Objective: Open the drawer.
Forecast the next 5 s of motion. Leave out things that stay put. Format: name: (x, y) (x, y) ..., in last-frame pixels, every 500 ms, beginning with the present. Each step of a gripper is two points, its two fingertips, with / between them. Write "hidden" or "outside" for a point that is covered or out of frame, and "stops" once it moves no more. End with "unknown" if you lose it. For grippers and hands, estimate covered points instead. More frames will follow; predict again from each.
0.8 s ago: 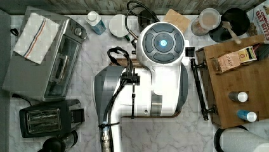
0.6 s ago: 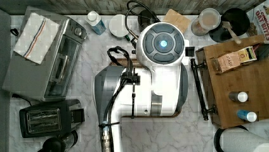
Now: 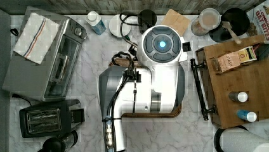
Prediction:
wooden drawer with black handle: (235, 83) (235, 83) (235, 83) (235, 83) (235, 83) (235, 83) (235, 83) (235, 83) (234, 83) (232, 84) (227, 85)
gripper: (159, 67)/(140, 54) (166, 68)/(144, 66) (180, 73)/(159, 74) (199, 72)/(179, 74) (208, 77)/(188, 78) (216, 79)/(196, 81) (210, 84)/(190, 85) (207, 84)/(188, 85) (202, 85)/(185, 87) (199, 90)/(182, 92) (195, 91)/(178, 93)

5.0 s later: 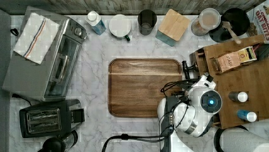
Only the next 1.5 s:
wooden drawer with black handle: (227, 85) (217, 87) (208, 89) (200, 90)
gripper: (195, 91)/(178, 93) (184, 93)/(168, 97) (173, 95)/(156, 98) (164, 95)/(147, 97)

